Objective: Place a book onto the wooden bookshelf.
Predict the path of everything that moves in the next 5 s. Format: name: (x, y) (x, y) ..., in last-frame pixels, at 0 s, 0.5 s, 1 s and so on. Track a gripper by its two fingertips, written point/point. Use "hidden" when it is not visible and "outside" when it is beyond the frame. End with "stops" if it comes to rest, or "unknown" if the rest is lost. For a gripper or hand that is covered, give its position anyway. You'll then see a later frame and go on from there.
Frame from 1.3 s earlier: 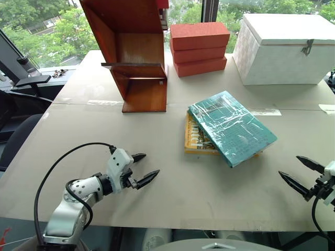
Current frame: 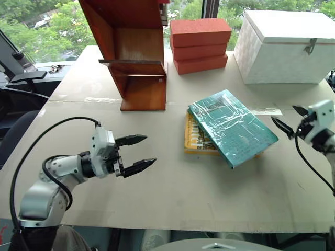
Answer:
teal hardcover book: (231, 127) (223, 129) (213, 132) (207, 133) (207, 133) (213, 118) (231, 45) (195, 34) (157, 40) (145, 47) (144, 52)
left gripper: (147, 137)/(157, 159) (151, 136)/(159, 157) (153, 138)/(162, 157) (171, 142)/(175, 157) (196, 147)/(192, 156) (199, 137)/(195, 142) (198, 80)/(193, 79) (168, 50)/(162, 49) (138, 43)/(133, 44) (123, 51)/(119, 58) (114, 61)/(110, 76)
right gripper: (292, 106)/(271, 117) (271, 109)/(260, 116) (254, 118)/(250, 123) (260, 129)/(256, 140) (285, 142)/(274, 164) (288, 140)/(277, 162) (294, 103)/(285, 124) (289, 81)/(282, 99) (289, 70)/(279, 85) (289, 72)/(278, 85) (286, 79)/(275, 92)

